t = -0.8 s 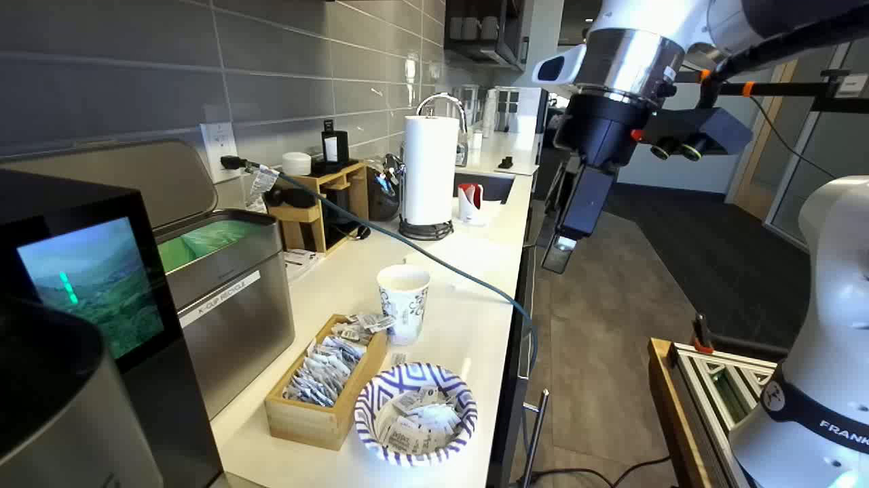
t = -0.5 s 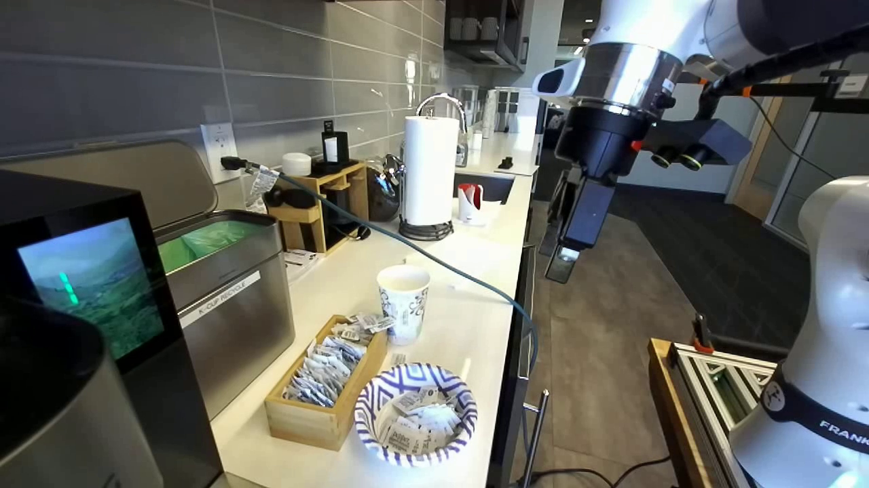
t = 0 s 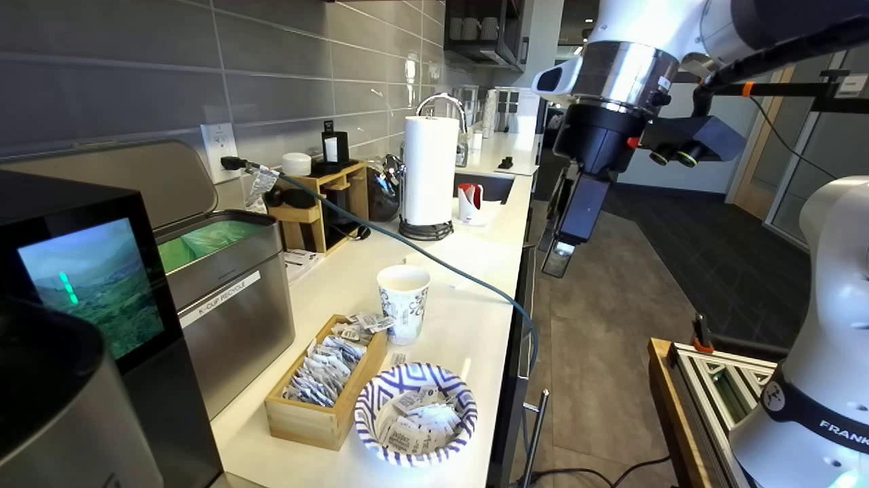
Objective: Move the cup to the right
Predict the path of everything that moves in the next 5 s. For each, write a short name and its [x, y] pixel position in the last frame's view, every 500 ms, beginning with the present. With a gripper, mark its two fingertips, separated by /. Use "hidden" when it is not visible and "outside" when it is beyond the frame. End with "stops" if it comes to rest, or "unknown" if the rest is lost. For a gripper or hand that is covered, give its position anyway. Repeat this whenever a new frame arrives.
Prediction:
gripper: [544, 252]/[550, 275] [549, 249]/[543, 266] [538, 229]/[522, 242] [538, 229]/[522, 243] [521, 242]/[495, 255] [476, 249]/[440, 267] [464, 239]/[428, 260] [459, 254]/[423, 276] [454, 250]/[419, 265] [438, 271]/[426, 275] [426, 273]/[424, 274]

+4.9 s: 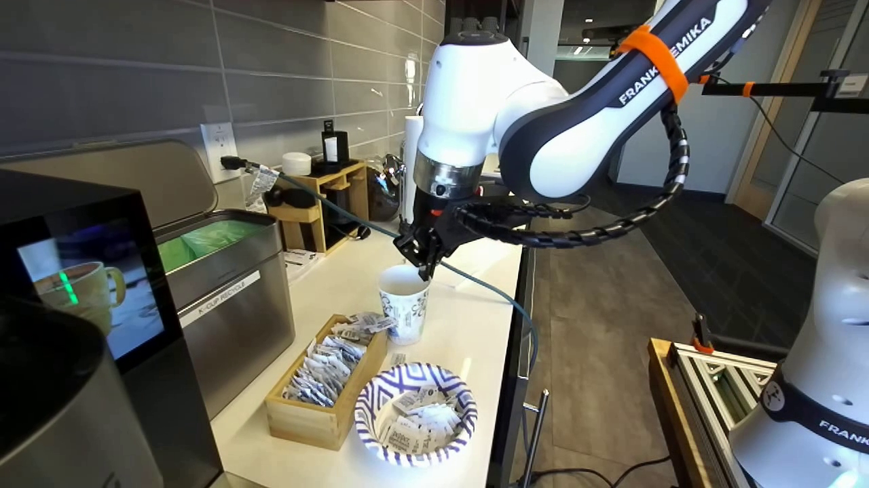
white patterned paper cup: [405, 302] [423, 261] [441, 220] [440, 198] [427, 196] [426, 221] [422, 230] [404, 222] [395, 220] [397, 227] [398, 233]
gripper: [426, 276]/[425, 276] [451, 216]/[449, 216] [480, 180]/[479, 180] [473, 180]/[472, 180] [451, 175]/[450, 174] [446, 205]/[444, 205] [440, 213]/[439, 213] [427, 209]/[426, 209] [409, 203]/[407, 202] [411, 212]/[410, 212] [415, 219]/[411, 218]

